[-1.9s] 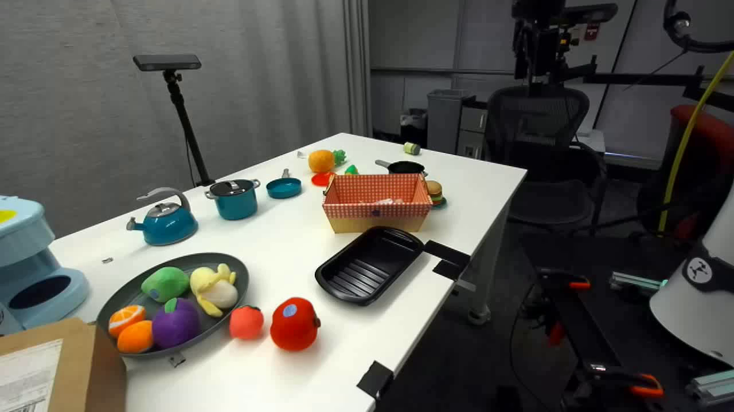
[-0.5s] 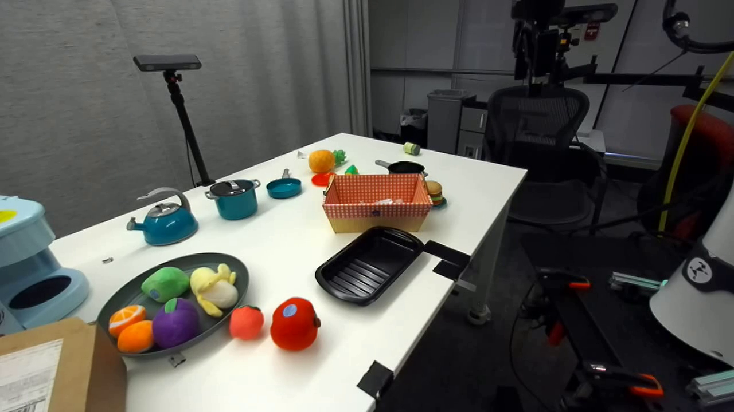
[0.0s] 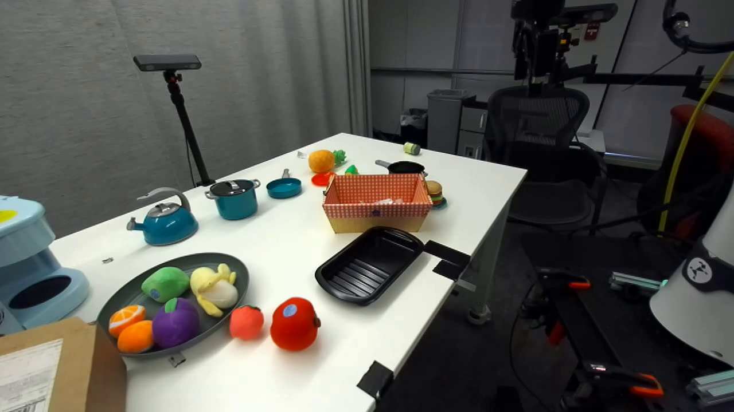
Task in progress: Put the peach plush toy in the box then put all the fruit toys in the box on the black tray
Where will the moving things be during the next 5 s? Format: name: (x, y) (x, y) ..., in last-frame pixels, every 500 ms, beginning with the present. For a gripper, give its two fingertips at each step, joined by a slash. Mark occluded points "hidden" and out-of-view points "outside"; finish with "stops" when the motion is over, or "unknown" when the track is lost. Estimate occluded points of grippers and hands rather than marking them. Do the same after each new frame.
gripper: (520, 78)/(532, 94) (520, 78)/(532, 94) (518, 78)/(531, 95) (500, 89)/(515, 109) (471, 114)/(494, 139) (431, 151)/(460, 181) (381, 203)/(408, 236) (345, 244)/(368, 277) (313, 280)/(337, 317) (281, 281)/(303, 318) (283, 289)/(301, 324)

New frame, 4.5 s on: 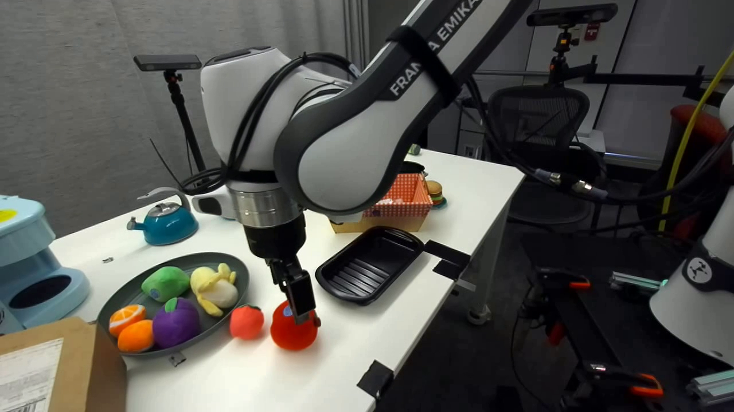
red plush apple: (295, 324) (291, 319) (288, 314) (292, 289) (306, 244) (335, 194) (365, 176) (386, 185) (389, 193) (390, 197) (385, 203)
gripper: (281, 281)/(302, 318) (283, 290)/(300, 324) (280, 293)/(295, 325) (286, 291)/(291, 306) (306, 238)/(306, 247) (335, 186)/(333, 193) (370, 168)/(366, 174) (391, 182)/(387, 188) (394, 182)/(386, 195) (390, 178)/(379, 199) (386, 181)/(375, 202)

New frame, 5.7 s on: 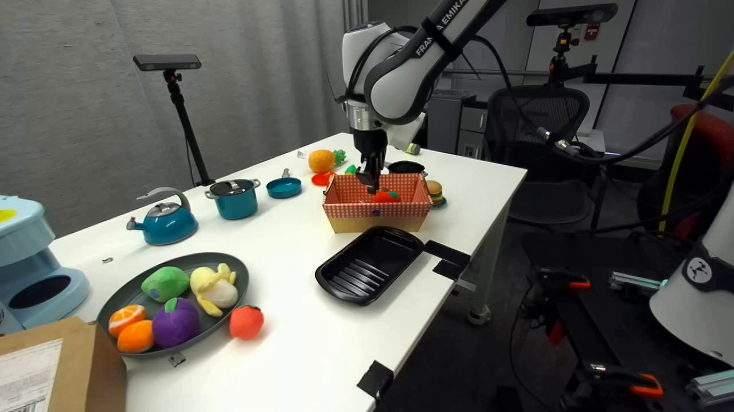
red plush apple: (385, 204) (385, 204) (377, 203) (348, 212) (341, 216) (335, 219) (343, 218) (351, 217) (371, 217) (393, 217) (435, 232)
red checkered box: (377, 203) (377, 203) (369, 201) (339, 215) (330, 220) (323, 223) (328, 222) (333, 221) (346, 225) (361, 229) (418, 235)
gripper: (375, 188)/(372, 193) (362, 209)/(362, 209) (350, 218)/(350, 218) (322, 237)/(322, 237) (315, 251)/(315, 251) (314, 250)/(314, 250) (320, 254)/(320, 255) (327, 255)/(327, 256) (335, 252)/(335, 252) (371, 262)/(371, 262) (407, 263)/(407, 263)

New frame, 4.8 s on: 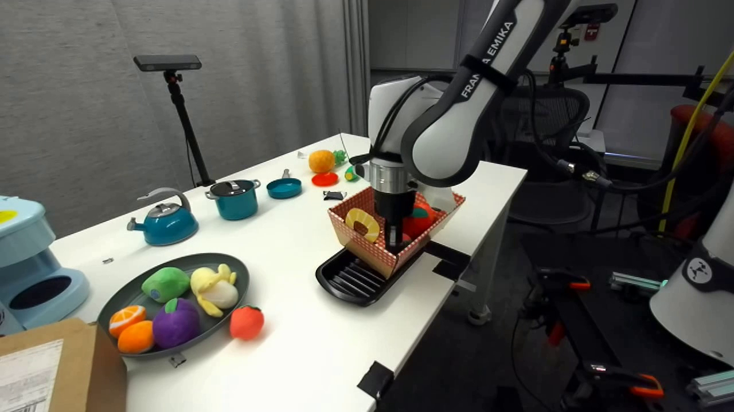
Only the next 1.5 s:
red plush apple: (417, 220) (461, 251) (477, 266) (478, 273)
red checkered box: (395, 228) (454, 245) (474, 254) (474, 258)
gripper: (393, 263)/(393, 263) (424, 263)/(424, 263) (417, 226)/(417, 226) (416, 196)/(416, 196)

